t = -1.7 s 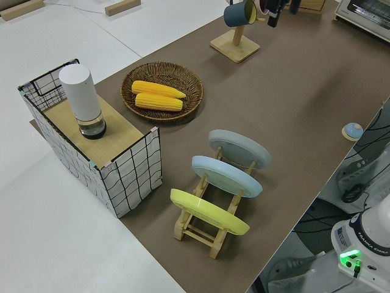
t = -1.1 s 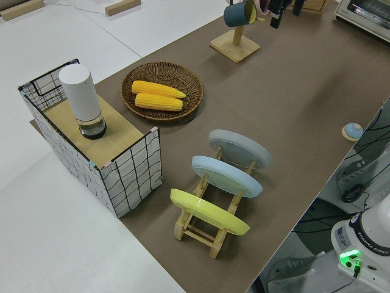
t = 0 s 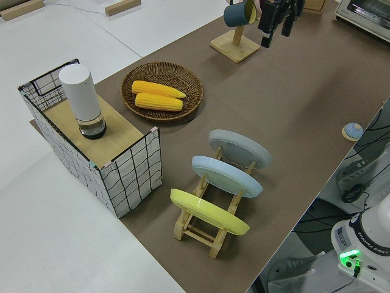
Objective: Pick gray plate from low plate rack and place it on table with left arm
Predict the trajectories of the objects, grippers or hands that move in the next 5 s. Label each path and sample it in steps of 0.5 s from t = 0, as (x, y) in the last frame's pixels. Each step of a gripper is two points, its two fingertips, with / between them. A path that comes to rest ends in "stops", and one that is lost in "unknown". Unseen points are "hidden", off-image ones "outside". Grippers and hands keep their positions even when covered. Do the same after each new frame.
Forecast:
robot's left gripper: (284, 36)/(266, 46) (271, 47)/(250, 59) (259, 63)/(239, 73) (257, 83)/(237, 92) (251, 98)/(231, 105) (245, 109)/(225, 117) (244, 117)/(224, 126) (243, 125)/(223, 133) (240, 137)/(220, 144) (231, 147)/(224, 150) (231, 144)/(227, 146)

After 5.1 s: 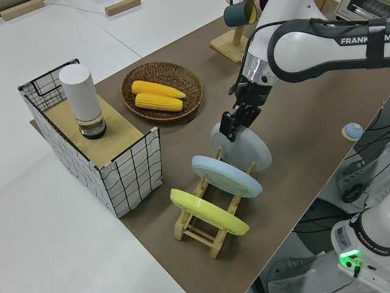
gray plate: (241, 147) (255, 129) (269, 110) (283, 95) (294, 85) (296, 89) (296, 95) (292, 106) (289, 117) (285, 124) (282, 126)
robot's left gripper: (232, 142)/(229, 143) (243, 126)/(241, 127) (258, 100)/(255, 100) (272, 87)/(270, 89) (282, 80)/(280, 82) (287, 82)/(285, 85) (283, 98)/(281, 101) (275, 117)/(273, 119) (275, 121)/(273, 124) (277, 120)/(274, 123) (279, 106)/(260, 123)

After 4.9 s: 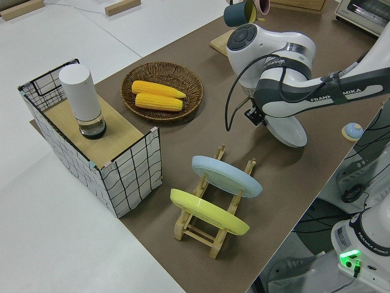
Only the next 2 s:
robot's left gripper: (279, 110)/(264, 124) (277, 100)/(256, 118) (282, 71)/(261, 88) (274, 43)/(251, 59) (274, 26)/(250, 41)

